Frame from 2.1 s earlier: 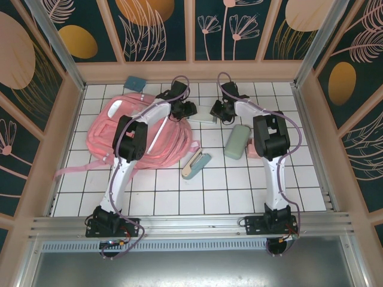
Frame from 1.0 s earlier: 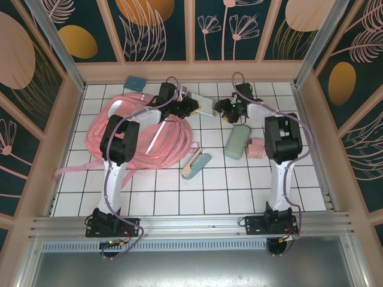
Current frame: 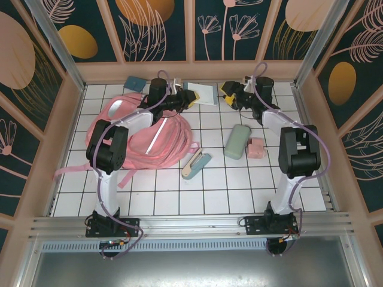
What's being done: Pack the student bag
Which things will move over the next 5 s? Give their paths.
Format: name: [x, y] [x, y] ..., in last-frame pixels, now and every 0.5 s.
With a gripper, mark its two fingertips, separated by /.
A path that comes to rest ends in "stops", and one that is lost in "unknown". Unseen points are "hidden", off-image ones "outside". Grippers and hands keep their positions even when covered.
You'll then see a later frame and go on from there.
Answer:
white notepad with blue binding: [200, 94] [198, 94] [198, 94] [199, 93] [201, 95] [210, 103] [210, 108] [206, 111] [183, 113] hidden hidden
robot's left gripper: [197, 99]/[198, 97] [195, 99]/[196, 97] [194, 99]/[195, 97] [196, 97]/[197, 95] [194, 102]/[198, 97] [165, 115]/[175, 113] [163, 136]/[172, 137] [163, 126]/[164, 126] [145, 99]/[145, 99] stops
robot's right gripper: [220, 87]/[223, 96] [210, 88]/[214, 96] [210, 89]/[214, 97] [210, 89]/[213, 97] [210, 93]/[211, 94] [221, 101]/[222, 103] [222, 104]/[223, 106] [219, 108]/[219, 110] [194, 110]/[195, 111] [155, 113]/[156, 114] [143, 113]/[150, 119]

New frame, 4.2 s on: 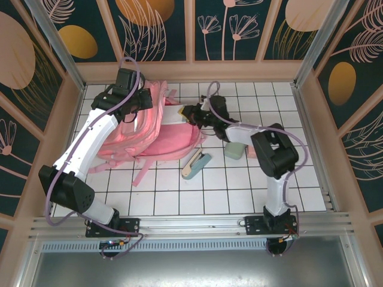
pink backpack: [144, 126] [143, 127] [142, 129] [142, 131] [134, 135] [132, 137] [132, 137] [132, 137] [132, 137] [131, 143] [130, 145]
robot's left gripper: [146, 99]/[146, 99] [148, 98]/[148, 98] [144, 99]/[144, 99] [133, 108]/[133, 108] [131, 109]/[147, 103] [125, 92]/[142, 82] [121, 85]/[131, 70] [132, 82]/[135, 68] [137, 89]/[140, 76] [147, 101]/[151, 88] [136, 77]/[137, 64]
robot's right gripper: [180, 112]/[181, 113] [143, 113]/[146, 116] [151, 112]/[160, 119] [180, 115]/[189, 122] [190, 111]/[200, 118] [197, 93]/[213, 102] [206, 93]/[223, 102] [211, 93]/[228, 103] [213, 93]/[230, 104] [211, 99]/[228, 109] [210, 98]/[227, 108]

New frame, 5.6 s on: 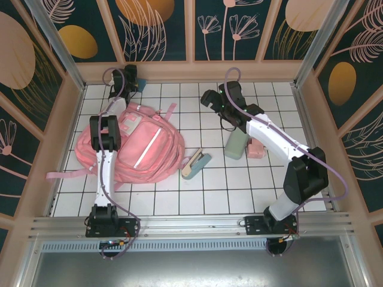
pink backpack: [130, 145] [130, 145] [130, 145] [130, 145] [130, 145] [130, 145] [130, 145] [133, 143] [138, 139] [142, 136] [142, 134]
small dark blue wallet: [136, 84] [155, 97] [192, 117] [192, 121] [192, 124] [194, 124] [195, 125] [197, 123] [199, 119] [200, 116] hidden
robot's left gripper: [135, 82]/[134, 69] [154, 94]/[157, 82] [193, 114]/[201, 104] [185, 118]/[197, 109] [159, 113]/[176, 107] [150, 121]/[167, 118] [145, 137]/[157, 138] [154, 146]/[163, 148] [156, 143]/[156, 143] [139, 102]/[139, 102] [140, 101]/[140, 101]
robot's right gripper: [207, 99]/[224, 110] [207, 100]/[225, 111] [222, 103]/[238, 114] [217, 112]/[228, 117] [203, 116]/[210, 118] [196, 122]/[203, 124] [196, 125]/[196, 125] [207, 122]/[207, 122] [209, 121]/[209, 121] [202, 114]/[202, 114] [156, 121]/[156, 121]

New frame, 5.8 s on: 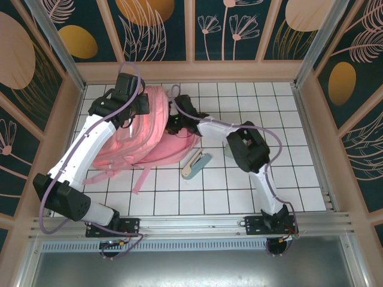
green glasses case: [237, 142] [237, 142] [237, 142] [237, 142] [237, 142] [238, 142] [226, 129] [181, 117] hidden [168, 126] [166, 128]
robot's left gripper: [140, 103]/[140, 103] [147, 108]/[148, 108] [149, 108]/[149, 108] [149, 108]/[149, 108] [149, 108]/[149, 108] [149, 108]/[149, 108] [143, 104]/[143, 104] [138, 102]/[139, 102] stops
robot's right gripper: [150, 122]/[159, 128] [197, 117]/[208, 124] [221, 132]/[238, 141] [226, 140]/[244, 150] [227, 144]/[244, 153] [229, 146]/[243, 152] [218, 135]/[230, 138] [174, 127]/[184, 127] [150, 134]/[162, 136] [158, 131]/[171, 134] [156, 130]/[172, 133]

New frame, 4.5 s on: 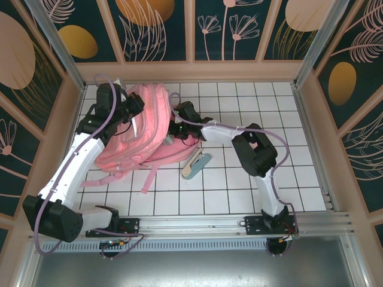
blue and cream stapler: [196, 164] [196, 164] [196, 164] [196, 164] [195, 164] [194, 163] [195, 163] [197, 163] [197, 162] [196, 160] [190, 150]
robot's left gripper: [140, 101]/[140, 100] [141, 101]/[141, 101] [142, 101]/[142, 101] [146, 102]/[146, 102] [147, 104]/[147, 104] [148, 105]/[148, 105] stops
robot's right gripper: [158, 131]/[171, 134] [156, 130]/[172, 133] [158, 130]/[173, 133] [187, 119]/[202, 124] [192, 149]/[198, 151] [188, 157]/[194, 159] [192, 157]/[193, 158] [202, 158]/[202, 158] [194, 154]/[199, 156] [197, 155]/[197, 155] [195, 135]/[196, 135]

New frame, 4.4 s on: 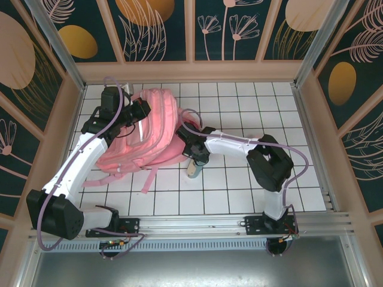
blue and cream stapler: [197, 162] [191, 152] [185, 142] [180, 132] [183, 127] stops
pink boxy pencil sharpener: [257, 146] [257, 146] [257, 146] [257, 146] [257, 146] [257, 146] [257, 146] [256, 146] [254, 145] [247, 146] [242, 147]
robot's right gripper: [195, 155]/[195, 155] [201, 142]/[202, 143] [176, 128]/[176, 128] [175, 126]/[175, 126] [170, 120]/[179, 121] [190, 122]/[201, 124] [245, 129]/[261, 139] [250, 137]/[269, 147] [247, 136]/[267, 142] [240, 141]/[259, 148] [238, 144]/[253, 149]

